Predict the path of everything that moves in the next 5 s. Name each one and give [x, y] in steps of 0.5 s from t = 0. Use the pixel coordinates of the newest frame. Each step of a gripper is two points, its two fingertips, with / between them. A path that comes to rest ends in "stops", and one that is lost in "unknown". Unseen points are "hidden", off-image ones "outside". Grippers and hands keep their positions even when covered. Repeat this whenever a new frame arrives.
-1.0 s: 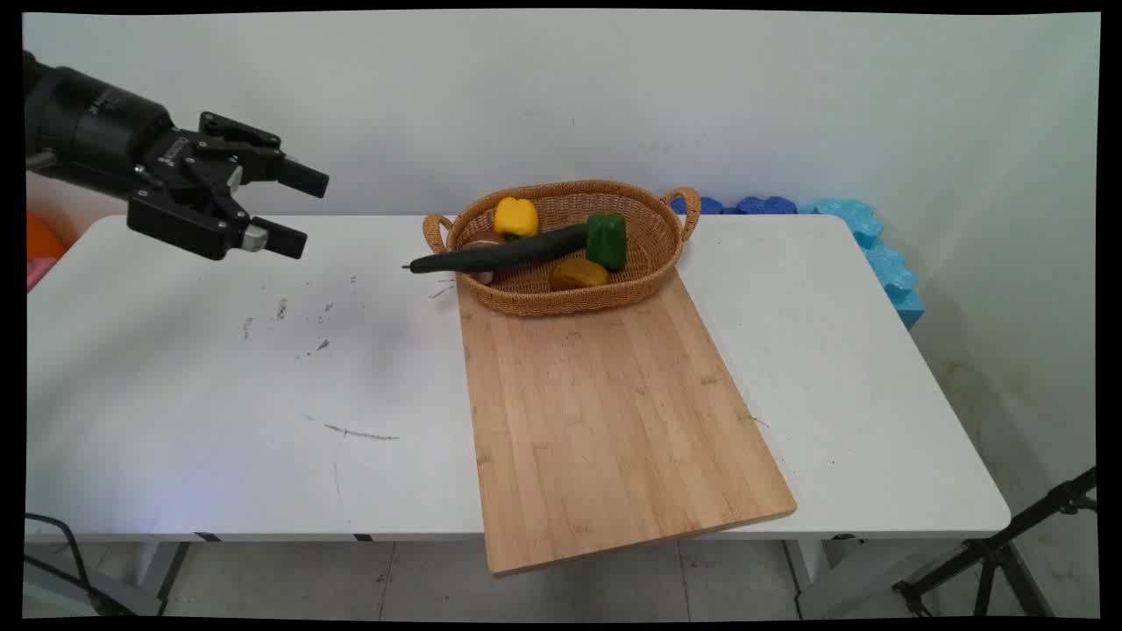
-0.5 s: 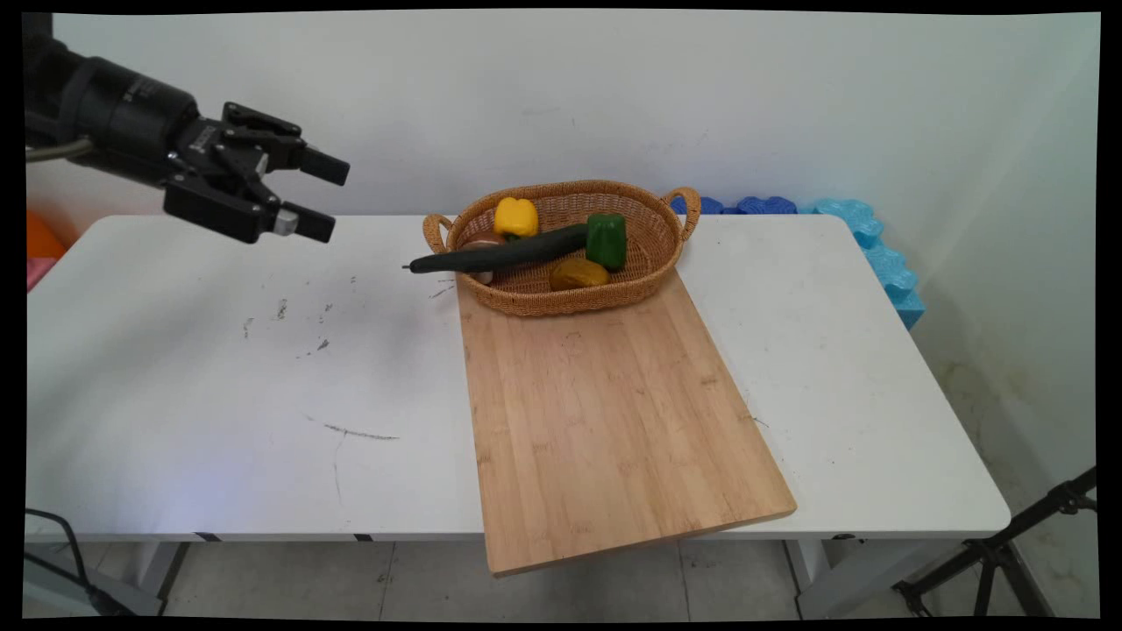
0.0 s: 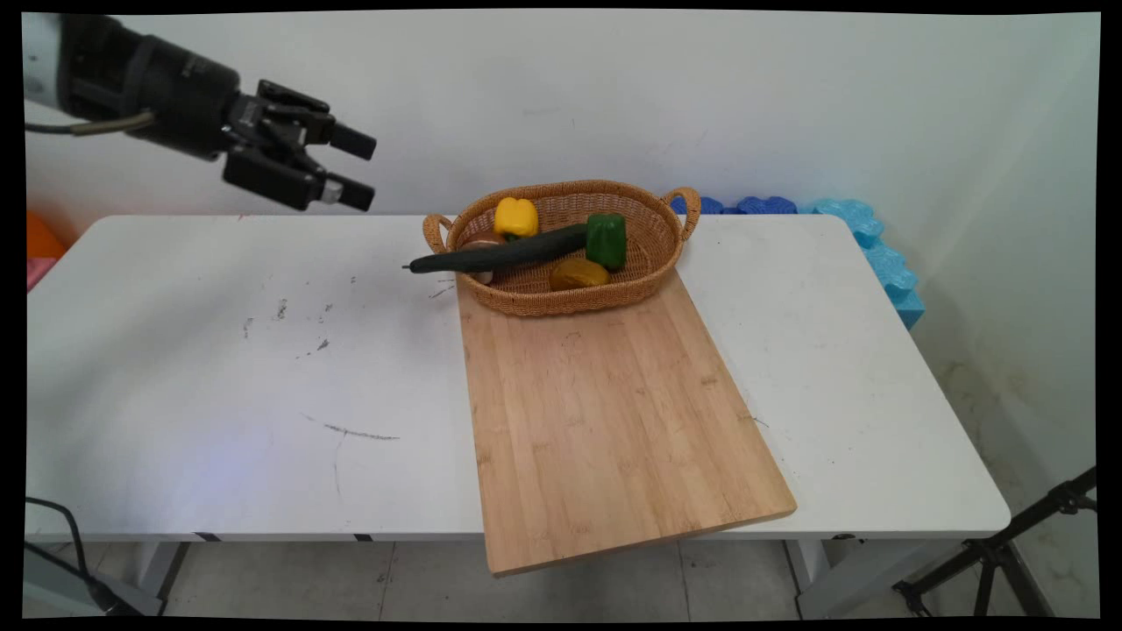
long dark green cucumber: [505, 252] [505, 252] [505, 252] [505, 252] [505, 252] [505, 252] [505, 252] [511, 244] [519, 232] [525, 203] [536, 182]
black two-finger gripper: [370, 200]/[373, 149] [402, 179]/[389, 139] [436, 190]/[412, 155] [464, 214]/[444, 188] [489, 240]/[478, 225] [503, 256]/[495, 241] [506, 263]/[502, 245] [510, 256]/[507, 238] [514, 245]/[512, 227] [517, 216]/[514, 200] [521, 195]/[517, 178]

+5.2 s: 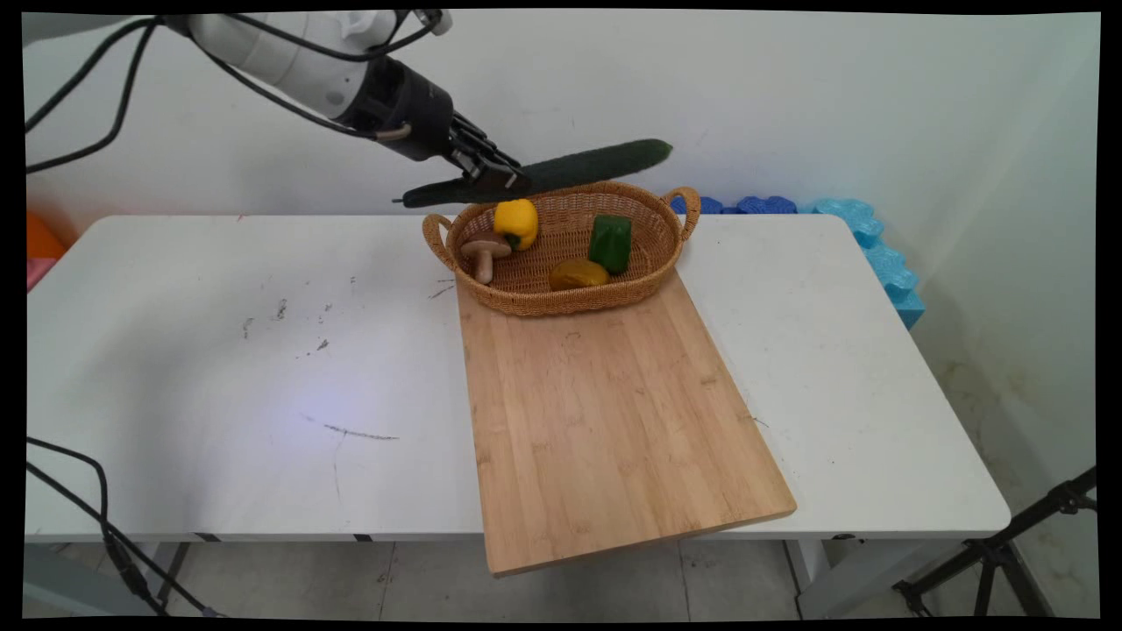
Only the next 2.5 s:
long dark green cucumber: [542, 175] [547, 216] [558, 265] [572, 303] [582, 323] [591, 337]
black two-finger gripper: [522, 188]/[519, 170] [512, 230]/[519, 209] [516, 277]/[528, 258] [531, 315]/[543, 296] [543, 335]/[556, 317] [554, 349]/[566, 332]

